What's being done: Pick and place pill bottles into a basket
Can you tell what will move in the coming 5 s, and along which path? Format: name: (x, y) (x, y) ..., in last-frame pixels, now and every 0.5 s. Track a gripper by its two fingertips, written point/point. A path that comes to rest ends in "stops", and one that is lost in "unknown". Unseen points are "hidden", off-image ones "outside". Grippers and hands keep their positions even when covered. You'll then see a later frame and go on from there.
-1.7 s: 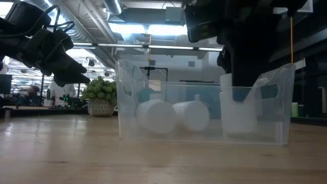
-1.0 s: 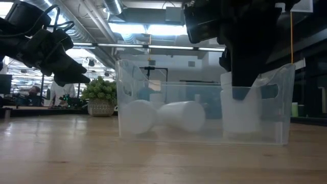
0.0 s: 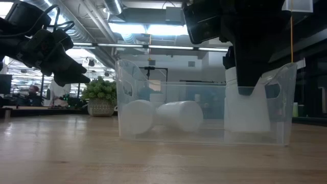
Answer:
clear plastic basket: (205, 106) (207, 107) (208, 107) (208, 107) (208, 107) (208, 107) (206, 103) (205, 107) (198, 107) (190, 107) (185, 107)
white pill bottle: (248, 100) (250, 104) (252, 107) (252, 107) (252, 107) (251, 106) (249, 103) (247, 107) (240, 107) (233, 106) (228, 106)
white pill bottle: (180, 116) (184, 116) (188, 117) (186, 117) (186, 117) (186, 116) (186, 113) (176, 115) (173, 115) stops
white pill bottle: (138, 117) (138, 117) (138, 117) (138, 117) (139, 117) (140, 117) (140, 114) (140, 116) (134, 116) (128, 116) (125, 116)
robot's right gripper: (246, 93)/(242, 104) (250, 92)/(244, 107) (225, 34)/(226, 68) (169, 40)/(190, 62) (162, 65)/(191, 82) (179, 89)/(209, 100) (170, 110)/(201, 118) (172, 114)/(193, 119) (154, 93)/(175, 104) (152, 92)/(175, 105) (150, 94)/(183, 108)

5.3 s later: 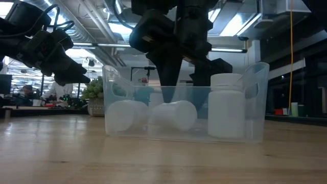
clear plastic basket: (185, 107) (185, 107) (185, 101) (189, 92) (198, 93) (201, 93) (198, 93) (192, 100) (190, 106) stops
white pill bottle: (226, 106) (226, 106) (224, 100) (221, 93) (222, 96) (225, 96) (224, 96) (208, 102) (199, 106) stops
white pill bottle: (174, 116) (173, 116) (173, 111) (179, 104) (185, 105) (190, 105) (189, 105) (171, 95) (153, 69) (138, 38) (127, 17)
white pill bottle: (127, 116) (128, 116) (128, 108) (134, 100) (143, 104) (144, 105) (139, 103) (133, 110) (132, 116) stops
white pill bottle: hidden hidden hidden hidden (234, 102) (237, 102) (235, 102) (228, 105) (225, 107) stops
robot's left gripper: (90, 81)/(86, 73) (90, 81)/(86, 73) (90, 81)/(86, 73) (90, 81)/(86, 73) (90, 81)/(86, 73) (90, 81)/(86, 73) (90, 81)/(86, 73) (90, 81)/(86, 73) (90, 81)/(86, 73) (99, 29)/(91, 15) outside
robot's right gripper: (167, 102)/(195, 110) (157, 97)/(185, 108) (151, 106)/(177, 114) (153, 117)/(180, 123) (164, 120)/(190, 124) (169, 121)/(191, 125) (171, 122)/(188, 124) (147, 99)/(163, 104) (139, 83)/(154, 89) (119, 31)/(131, 35) (116, 19)/(127, 21)

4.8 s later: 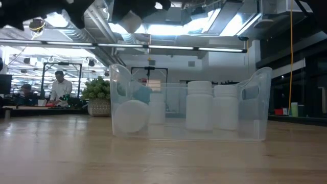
white pill bottle: (129, 19) (124, 15) (119, 10) (118, 9) (117, 9) (116, 9) (115, 9) (116, 10) (113, 12) (114, 23) (132, 26)
robot's left gripper: outside (114, 9)/outside (118, 14)/outside (117, 8)/outside (114, 3)/outside (113, 2)/outside (113, 3)/outside (114, 5)/outside (114, 5)/outside (116, 24)/(110, 12) (134, 18)/(127, 5)
robot's right gripper: (115, 23)/(126, 25) (110, 13)/(122, 16) (107, 11)/(119, 14) (105, 11)/(117, 14) (105, 11)/(117, 14) (102, 10)/(118, 14) (101, 10)/(121, 16) (108, 19)/(127, 23) (140, 29)/(158, 29) outside outside

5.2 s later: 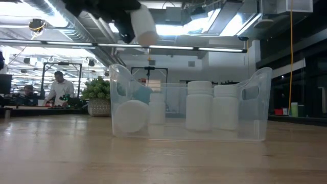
white pill bottle: (143, 24) (166, 37) (170, 59) (175, 62) (195, 60) (216, 58) (232, 59) (231, 69) (231, 80) (232, 92) (232, 95)
robot's left gripper: (147, 21)/(140, 7) (171, 29)/(165, 16) (172, 53)/(169, 41) (173, 51)/(169, 38) (181, 26)/(176, 11) (216, 31)/(214, 16) (232, 50)/(230, 35) (232, 58)/(230, 44) (232, 65)/(229, 52) (233, 77)/(230, 67) (234, 79)/(230, 69)

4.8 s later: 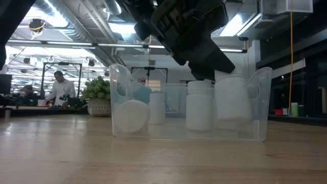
white pill bottle: (199, 106) (199, 106) (199, 106) (190, 106) (186, 106) stops
white pill bottle: (232, 95) (232, 95) (232, 95) (233, 102) (233, 105) stops
robot's left gripper: (234, 79)/(230, 69) (234, 79)/(230, 69) (234, 79)/(230, 70) (236, 90)/(232, 81) (236, 91)/(232, 80) (232, 86)/(227, 68) (210, 60)/(203, 46) outside outside outside outside
robot's right gripper: outside outside outside outside outside outside outside outside outside/(165, 4) (164, 50)/(139, 41) (169, 34)/(136, 20)

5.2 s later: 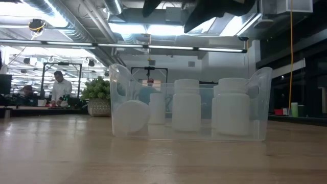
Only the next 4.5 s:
clear plastic basket: (190, 106) (190, 106) (190, 106) (190, 106) (190, 106) (190, 106) (190, 106) (187, 106) (181, 106) (185, 106)
white pill bottle: (186, 106) (186, 106) (186, 106) (186, 106) (186, 106) (186, 106) (186, 106) (183, 106) (175, 105) (178, 105)
white pill bottle: (233, 107) (233, 107) (234, 107) (234, 107) (234, 107) (234, 107) (234, 107) (231, 107) (226, 106) (231, 107)
white pill bottle: (132, 116) (132, 116) (132, 116) (132, 116) (132, 116) (132, 116) (132, 116) (130, 116) (124, 116) (127, 116)
white pill bottle: (224, 107) (224, 107) (224, 107) (224, 107) (224, 107) (224, 107) (224, 107) (222, 107) (216, 107) (218, 107)
robot's left gripper: outside outside outside outside (168, 27)/(151, 8) (159, 55)/(138, 51) (156, 47)/(127, 50) (157, 75)/(127, 81) (154, 79)/(122, 85) (160, 78)/(128, 84)
robot's right gripper: (184, 30)/(144, 15) (175, 36)/(146, 25) (200, 45)/(191, 41) outside outside outside outside outside outside outside

